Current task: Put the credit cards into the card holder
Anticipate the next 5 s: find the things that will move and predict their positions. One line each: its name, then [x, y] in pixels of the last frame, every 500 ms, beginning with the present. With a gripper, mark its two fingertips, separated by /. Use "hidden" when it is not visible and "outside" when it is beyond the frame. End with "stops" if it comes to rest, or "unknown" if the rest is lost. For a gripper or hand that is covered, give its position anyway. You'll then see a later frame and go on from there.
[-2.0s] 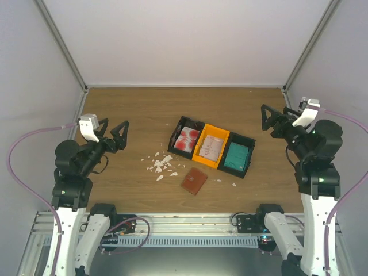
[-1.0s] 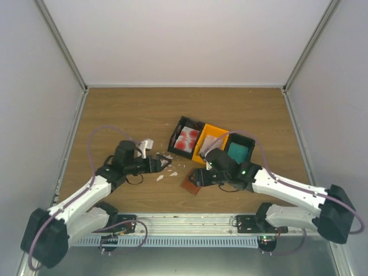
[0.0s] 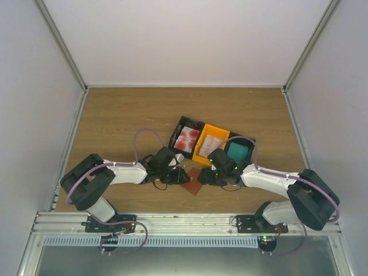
brown leather card holder: [194, 181] [194, 181] [194, 179] [194, 170] [191, 170] [191, 170] [191, 170] [190, 171] [188, 172] stops
robot's left gripper: [184, 180]/[190, 180] [185, 180]/[187, 180] [186, 180]/[188, 180] [182, 177]/[190, 176] [179, 172]/[190, 172] [178, 168]/[186, 168] [175, 167]/[182, 168] [182, 169]/[182, 170] [177, 168]/[178, 168] [181, 167]/[181, 167] [180, 167]/[180, 167]
robot's right gripper: [198, 179]/[209, 180] [195, 177]/[204, 180] [192, 178]/[198, 181] [196, 171]/[197, 171] [193, 169]/[194, 169] [193, 169]/[194, 169] [194, 171]/[195, 171] [193, 171]/[194, 172] [190, 175]/[200, 175] [188, 172]/[202, 171] [193, 172]/[200, 172]

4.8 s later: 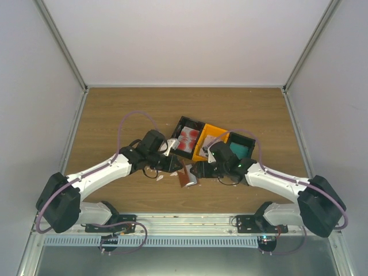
brown leather card holder: [187, 175] [186, 175] [181, 177] [178, 178] [173, 177] [168, 174] [166, 171] [166, 171] [166, 170] [167, 169] [170, 168]
robot's left gripper: [181, 167]/[182, 167] [172, 167]/[173, 167] [162, 168]/[167, 168] [165, 164]/[167, 164] [164, 169]/[165, 169] [159, 172]/[159, 172] [154, 166]/[158, 165] [152, 170]/[157, 169] [151, 167]/[162, 166] [153, 160]/[165, 161] [159, 162]/[165, 163]
robot's right gripper: [190, 171]/[201, 171] [189, 174]/[194, 174] [174, 178]/[180, 177] [170, 179]/[178, 177] [164, 170]/[170, 169] [162, 168]/[167, 167] [163, 168]/[169, 168] [167, 170]/[173, 169] [168, 172]/[175, 171] [168, 165]/[175, 164] [172, 163]/[179, 162]

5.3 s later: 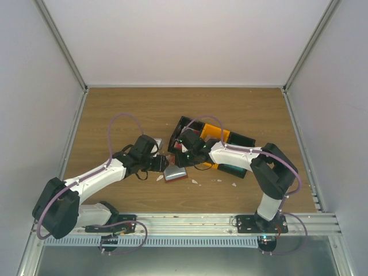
brown leather card holder: [174, 168] [176, 169] [180, 175] [183, 179] [182, 179] [182, 179] [182, 179] [182, 179] [183, 180] [183, 180] [188, 183]
robot's left gripper: [160, 163]/[169, 164] [166, 160]/[170, 161] [172, 168]/[173, 168] [168, 178]/[169, 178] [168, 177]/[169, 176] [168, 178]/[169, 178] [168, 178]/[168, 178] [168, 178]/[168, 178] [167, 179]/[168, 179] [167, 180]/[168, 180] [171, 181]/[171, 181]
robot's right gripper: [175, 162]/[180, 162] [177, 161]/[181, 160] [183, 161]/[187, 160] [189, 177]/[197, 176] [188, 180]/[196, 180] [186, 183]/[194, 183] [187, 183]/[195, 183] [186, 184]/[195, 184] [187, 185]/[195, 185] [181, 181]/[189, 180] [175, 179]/[183, 179]

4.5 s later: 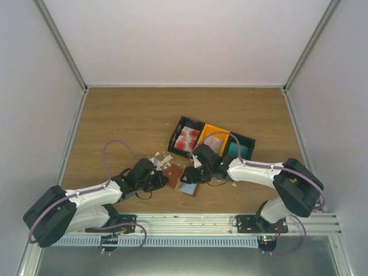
brown leather card holder: [183, 180] [189, 183] [188, 183] [187, 183] [188, 183] [188, 182] stops
robot's left gripper: [167, 180]/[168, 180] [171, 182]/[171, 181] [170, 180]/[172, 179] [180, 180]/[181, 180] [178, 188]/[178, 188] [177, 185]/[178, 185] [181, 183]/[184, 183] [185, 182]/[188, 182] [185, 182]/[189, 183] stops
robot's right gripper: [181, 180]/[188, 180] [175, 179]/[184, 179] [175, 178]/[185, 178] [174, 178]/[184, 177] [175, 177]/[185, 177] [177, 171]/[187, 172] [189, 153]/[199, 152] [206, 145]/[215, 143] [206, 151]/[212, 148] [205, 152]/[208, 150] [202, 156]/[205, 154]

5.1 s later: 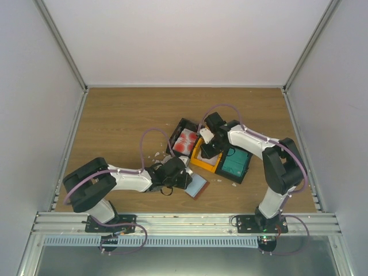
black and yellow three-bin card tray: [210, 150] [209, 151] [209, 152] [208, 154] [208, 154] [208, 154] [207, 154] [207, 154] [206, 156] stops
white and pink credit card: [209, 154] [209, 154] [208, 156] [207, 157] [207, 157] [206, 158] [206, 158] [206, 158] [205, 160] [204, 154] [194, 166]
robot's left gripper: [188, 179]/[192, 180] [188, 179]/[192, 180] [191, 176]/[194, 176] [191, 175]/[194, 176] [190, 175]/[193, 176] [188, 176]/[192, 177] [185, 178]/[189, 178] [185, 178]/[188, 179] [184, 178]/[188, 179] [182, 175]/[189, 176] [177, 179]/[184, 177]
robot's right gripper: [202, 157]/[206, 155] [202, 156]/[208, 153] [201, 157]/[204, 155] [198, 160]/[201, 158] [196, 165]/[200, 163] [195, 163]/[201, 160] [193, 168]/[199, 163] [194, 167]/[198, 164] [199, 160]/[200, 160] [202, 151]/[203, 151] [196, 161]/[197, 161]

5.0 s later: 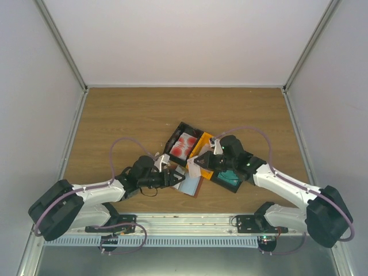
black and yellow three-bin card tray: [205, 157] [205, 157] [206, 153] [207, 147] [208, 142] stops
white and pink credit card: [194, 167] [189, 169] [185, 172] [182, 175] [178, 178] [179, 181] [181, 184] [183, 184] stops
robot's left gripper: [177, 179]/[185, 177] [183, 173]/[185, 172] [177, 177]/[177, 177] [175, 178]/[175, 178] [174, 180]/[175, 180] [177, 183]/[177, 183] [179, 186]/[179, 186] [179, 187]/[180, 187] [182, 186]/[183, 186] [184, 186]/[184, 186] [181, 187]/[181, 187]
robot's right gripper: [195, 161]/[195, 161] [186, 162]/[187, 162] [189, 173]/[197, 174] [197, 177]/[206, 176] [200, 167]/[210, 165] [197, 187]/[207, 184] [197, 188]/[205, 185] [197, 188]/[205, 185] [197, 187]/[203, 185] [198, 187]/[202, 185] [197, 186]/[198, 186]

